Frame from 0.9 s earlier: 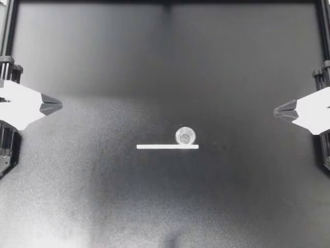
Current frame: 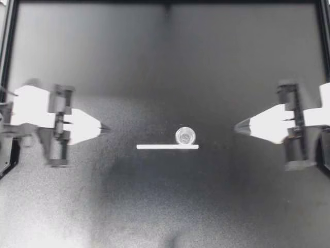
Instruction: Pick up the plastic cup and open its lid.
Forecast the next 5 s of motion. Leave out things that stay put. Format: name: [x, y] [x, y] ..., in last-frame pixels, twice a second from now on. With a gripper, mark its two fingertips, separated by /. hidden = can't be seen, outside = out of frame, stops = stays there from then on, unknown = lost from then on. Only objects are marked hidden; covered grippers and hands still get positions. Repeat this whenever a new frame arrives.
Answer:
clear plastic cup with hinged lid: [185, 136] [185, 136] [185, 136] [185, 136] [186, 136] [187, 136] [188, 138] [184, 137] [179, 134] [170, 121] [167, 116]
robot's left gripper: [104, 132]/[104, 132] [137, 134]/[137, 141] [154, 128]/[153, 154] [169, 130]/[168, 156] [174, 129]/[174, 153] [179, 129]/[179, 152] [184, 128]/[184, 152] [183, 133]/[183, 149] [175, 132]/[175, 145] [161, 116]/[161, 133] [163, 121]/[162, 137]
robot's right gripper: [240, 128]/[240, 128] [213, 133]/[213, 133] [196, 136]/[196, 136] [194, 133]/[194, 133] [192, 136]/[192, 136] [196, 135]/[196, 135] [195, 135]/[195, 135] [193, 135]/[193, 135] [198, 119]/[198, 119] [211, 120]/[211, 115] [192, 136]/[189, 116]

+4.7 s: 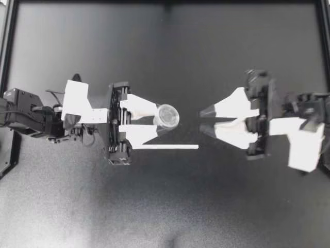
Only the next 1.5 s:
robot's left gripper: [162, 118]/[161, 134] [164, 121]/[163, 137] [165, 121]/[164, 138] [166, 124]/[165, 140]
robot's right gripper: [206, 134]/[205, 108] [188, 128]/[188, 110] [185, 128]/[187, 110] [193, 119]/[201, 100]

